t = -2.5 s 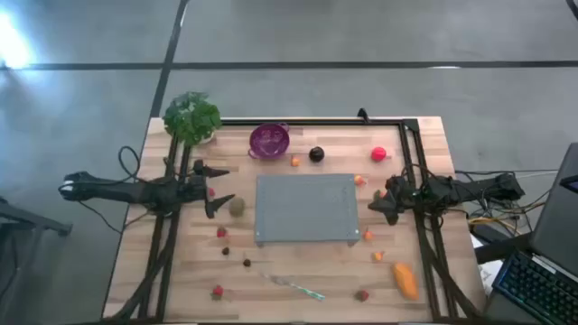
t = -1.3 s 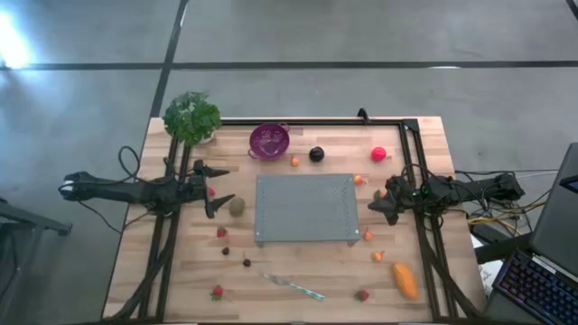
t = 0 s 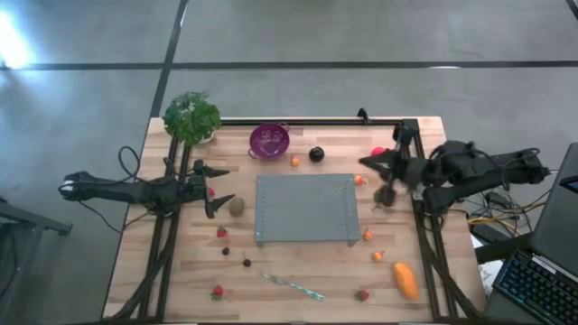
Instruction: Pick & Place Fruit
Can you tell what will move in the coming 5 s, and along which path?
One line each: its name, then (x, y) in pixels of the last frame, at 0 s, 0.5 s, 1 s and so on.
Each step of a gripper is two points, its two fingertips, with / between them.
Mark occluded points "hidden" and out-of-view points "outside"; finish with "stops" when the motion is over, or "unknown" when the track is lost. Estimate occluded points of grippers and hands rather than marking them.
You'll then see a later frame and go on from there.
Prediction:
robot's right gripper: (351, 163)/(351, 163) (290, 176)/(290, 176) (306, 94)/(306, 93) (377, 100)/(377, 100) (370, 181)/(370, 181) (381, 227)/(381, 227) (380, 246)/(380, 246) (379, 261)/(379, 260) (376, 251)/(376, 245) (366, 196)/(367, 192) (369, 146)/(369, 146)

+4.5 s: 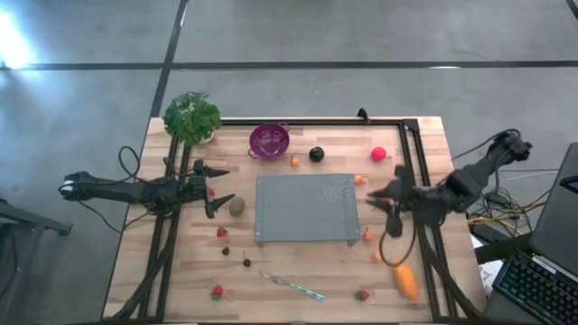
robot's left gripper: (230, 175)/(236, 196) (230, 175)/(236, 196) (230, 175)/(236, 196) (223, 159)/(228, 180) (206, 140)/(213, 163) (208, 129)/(223, 151) (226, 135)/(235, 157) (232, 136)/(234, 156) (239, 144)/(238, 162) (241, 147)/(239, 163) (248, 148)/(244, 163)
robot's right gripper: (366, 196)/(367, 192) (369, 146)/(369, 146) (373, 128)/(373, 128) (366, 121)/(366, 121) (360, 123)/(360, 123) stops

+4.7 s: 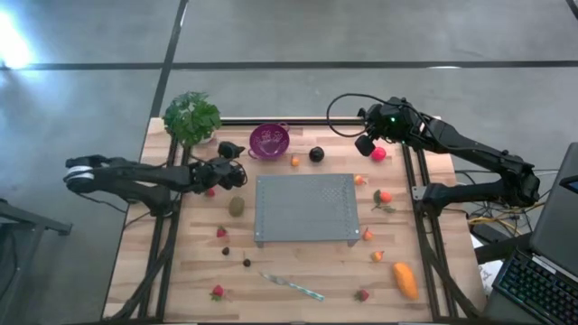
purple colander: (269, 141) (269, 141) (269, 141) (269, 141) (269, 140) (266, 136) (261, 121) (268, 139) (274, 174) (278, 189) (283, 200)
robot's left gripper: (244, 147)/(241, 164) (249, 147)/(245, 162) (254, 146)/(250, 159) (252, 147)/(251, 153) (252, 150)/(252, 150) (251, 144)/(250, 145) (243, 132)/(243, 133) (247, 150)/(247, 151) (248, 181)/(248, 182) (252, 199)/(252, 199) (257, 204)/(256, 204)

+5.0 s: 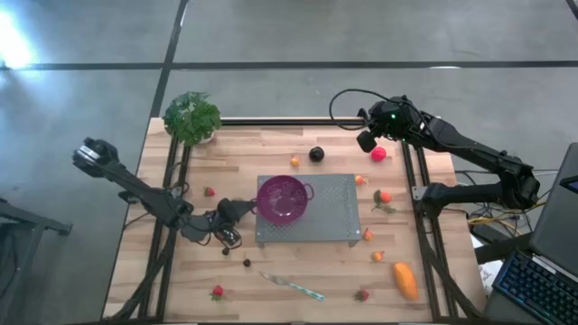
robot's left gripper: (257, 204)/(256, 204) (258, 203)/(257, 205) (242, 197)/(242, 201) (215, 172)/(222, 179) (201, 150)/(207, 157) (202, 151)/(206, 157) (218, 175)/(220, 181) (217, 174)/(219, 179) (202, 183)/(204, 188) (196, 182)/(202, 192) (202, 180)/(210, 191)
robot's right gripper: (365, 120)/(365, 120) (365, 120)/(365, 120) (365, 120)/(365, 120) (363, 122)/(363, 122) (358, 126)/(358, 126) (359, 127)/(359, 127) (357, 127)/(357, 127) (353, 119)/(353, 119) stops

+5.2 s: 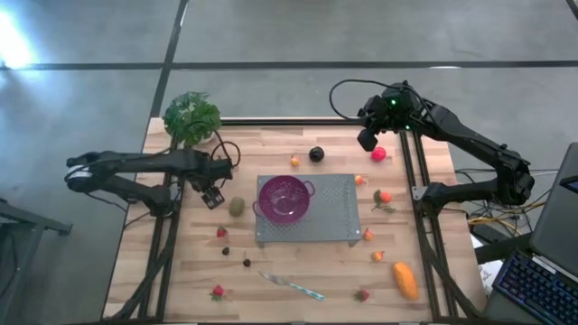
red strawberry: (210, 191) (210, 191) hidden hidden hidden hidden hidden hidden (246, 175) (267, 189) (277, 194)
robot's left gripper: (203, 182)/(211, 193) (203, 183)/(210, 194) (204, 187)/(211, 197) (206, 187)/(213, 197) (205, 189)/(211, 198) (205, 191)/(208, 197) (207, 186)/(211, 192) (219, 169)/(224, 175) (252, 171)/(253, 179) (271, 190)/(271, 198) (278, 191)/(278, 200)

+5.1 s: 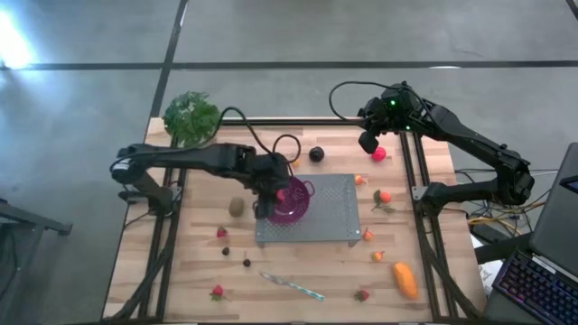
robot's left gripper: (278, 191)/(279, 200) (279, 193)/(279, 202) (277, 191)/(277, 204) (276, 178)/(277, 192) (256, 169)/(259, 183) (242, 173)/(246, 186) (235, 176)/(238, 187) (230, 178)/(234, 189) (220, 191)/(225, 201) (215, 207)/(220, 217) (221, 228)/(225, 238)

